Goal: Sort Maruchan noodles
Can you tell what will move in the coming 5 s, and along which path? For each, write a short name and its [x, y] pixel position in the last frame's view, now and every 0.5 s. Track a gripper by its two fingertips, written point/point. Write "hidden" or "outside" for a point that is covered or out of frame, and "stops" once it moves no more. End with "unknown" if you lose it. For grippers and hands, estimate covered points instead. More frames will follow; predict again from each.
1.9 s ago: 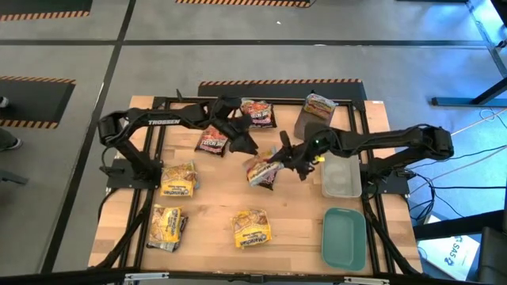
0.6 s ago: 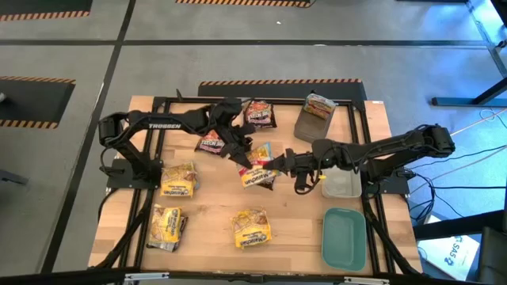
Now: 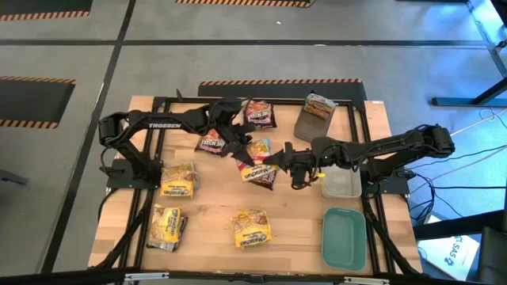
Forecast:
pink and yellow Maruchan packet: [255, 161] [254, 143] [264, 134] [273, 132] [281, 136] [285, 137] [283, 133] [295, 111] [312, 111] [318, 113] [318, 115]
robot's left gripper: [256, 163]/[254, 165] [254, 146]/[251, 148] [263, 131]/[261, 137] [273, 133]/[274, 140] [281, 134]/[282, 141] [283, 135]/[284, 143] [259, 134]/[260, 146] [252, 151]/[253, 161] stops
robot's right gripper: [265, 163]/[264, 161] [272, 144]/[272, 134] [283, 148]/[285, 135] [284, 143]/[285, 131] [283, 141]/[283, 128] [281, 139]/[281, 133] [281, 135]/[281, 130] [303, 105]/[305, 101] [314, 110]/[316, 106] [317, 116]/[318, 112] [314, 117]/[315, 111]

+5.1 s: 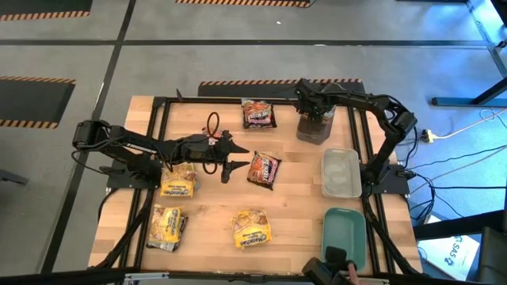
robot's left gripper: [249, 152]/[250, 162] [249, 152]/[250, 162] [250, 145]/[252, 155] [247, 144]/[250, 155] [227, 159]/[231, 170] [192, 185]/[198, 194] [185, 199]/[191, 207] [177, 173]/[184, 182] [180, 164]/[186, 174] [186, 155]/[194, 163] [184, 160]/[192, 167]
robot's right gripper: [314, 117]/[316, 110] [314, 108]/[318, 99] [309, 109]/[314, 100] [273, 146]/[274, 136] [268, 157]/[268, 146] stops

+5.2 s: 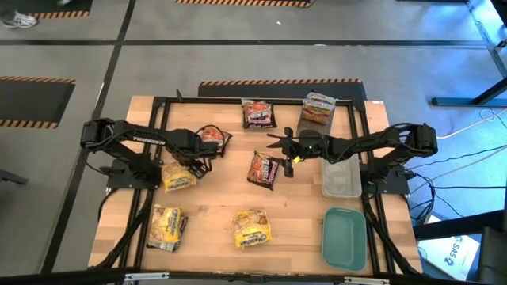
yellow Maruchan packet: [177, 176] [177, 176] [181, 163] [186, 150] [187, 148] stops
pink and yellow Maruchan packet: hidden hidden hidden [181, 175] [180, 175] [180, 176] [190, 176] [217, 175] [235, 174] stops
robot's left gripper: [185, 161]/[193, 168] [189, 164]/[190, 165] [189, 154]/[189, 154] [186, 130]/[186, 130] [192, 131]/[195, 136] [188, 162]/[193, 169] [190, 175]/[194, 181] [235, 172]/[237, 179] [226, 168]/[228, 176] [221, 173]/[224, 179] [221, 171]/[224, 178]
robot's right gripper: [267, 158]/[267, 148] [267, 158]/[267, 148] [267, 158]/[267, 148] [267, 158]/[267, 148] [267, 160]/[267, 150] [267, 160]/[267, 150] [266, 160]/[267, 150] [266, 161]/[265, 150] [261, 162]/[261, 151] [247, 168]/[249, 155] [247, 174]/[251, 164]

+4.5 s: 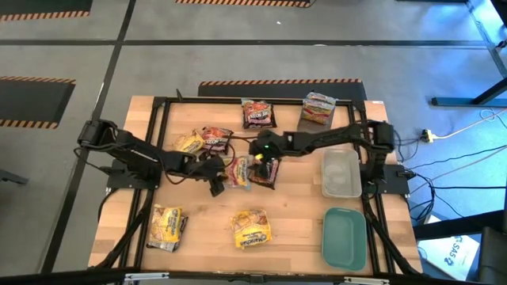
pink and yellow Maruchan packet: [235, 173] [235, 173] [234, 171] [234, 169] [234, 169] [234, 169] [240, 164] [264, 142] [309, 110] [312, 112] [314, 115]
robot's left gripper: [221, 173]/[224, 179] [221, 171]/[224, 178] [222, 171]/[225, 178] [222, 171]/[225, 177] [226, 170]/[229, 177] [228, 172]/[230, 179] [225, 171]/[227, 178] [225, 168]/[227, 175] [225, 165]/[228, 171] stops
robot's right gripper: [247, 168]/[249, 155] [247, 174]/[251, 164] [242, 176]/[248, 168] [231, 170]/[236, 163] [233, 170]/[238, 163] [234, 169]/[235, 165] [241, 162]/[242, 158] [266, 141]/[267, 136] [310, 111]/[312, 106] [317, 110]/[318, 105] [319, 117]/[320, 113]

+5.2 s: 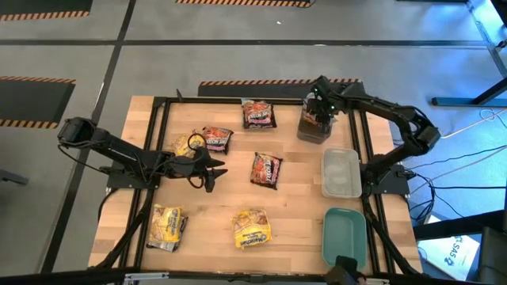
black and red noodle packet: [259, 115] [259, 115] [259, 115] [259, 115] [259, 115] [259, 115] [259, 115] [259, 116] [259, 118] [257, 127] [255, 136]
robot's left gripper: [225, 164]/[228, 170] [225, 164]/[228, 170] [226, 162]/[228, 168] [232, 155]/[234, 161] [252, 148]/[255, 156] [264, 136]/[265, 144] [262, 126]/[264, 136] [256, 120]/[257, 130] [256, 124]/[256, 127] [251, 146]/[251, 147] [260, 121]/[260, 122]
robot's right gripper: [317, 119]/[318, 115] [319, 113]/[322, 105] [303, 123]/[305, 116] [273, 157]/[272, 148] [279, 175]/[277, 165] [290, 180]/[289, 170] [295, 177]/[294, 168] [295, 175]/[296, 166] stops

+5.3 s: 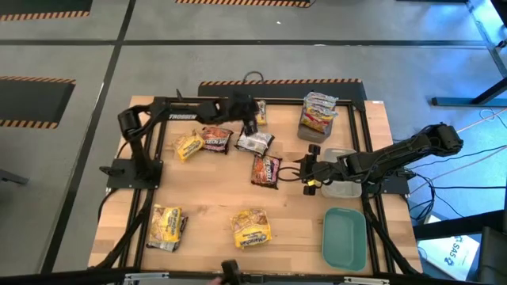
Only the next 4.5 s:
pink and yellow Maruchan packet: [254, 112] [253, 114] [250, 121] [248, 131] [248, 132] [248, 132] [247, 132] [246, 134] [249, 142] [249, 144]
black and red noodle packet: [266, 170] [266, 170] [269, 176] [273, 184] [273, 184] [273, 184] [273, 184] [273, 185] [278, 195] [279, 198]
black and red noodle packet: [254, 142] [254, 141] [255, 147] [257, 156] [257, 156] [257, 156] [257, 156] [256, 157] [258, 168] [259, 172]
robot's left gripper: [257, 111]/[258, 113] [251, 108]/[254, 112] [242, 123]/[245, 128] [248, 127]/[250, 133] [245, 127]/[248, 133] [240, 130]/[242, 134] [237, 133]/[240, 138] [235, 137]/[238, 141] [240, 142]/[242, 147] [240, 142]/[243, 146]
robot's right gripper: [292, 172]/[294, 163] [292, 170]/[294, 161] [283, 167]/[286, 157] [276, 152]/[281, 139] [262, 130]/[270, 121] [259, 135]/[266, 130] [257, 137]/[265, 133] [254, 134]/[262, 131] [255, 140]/[262, 137] [251, 144]/[258, 141]

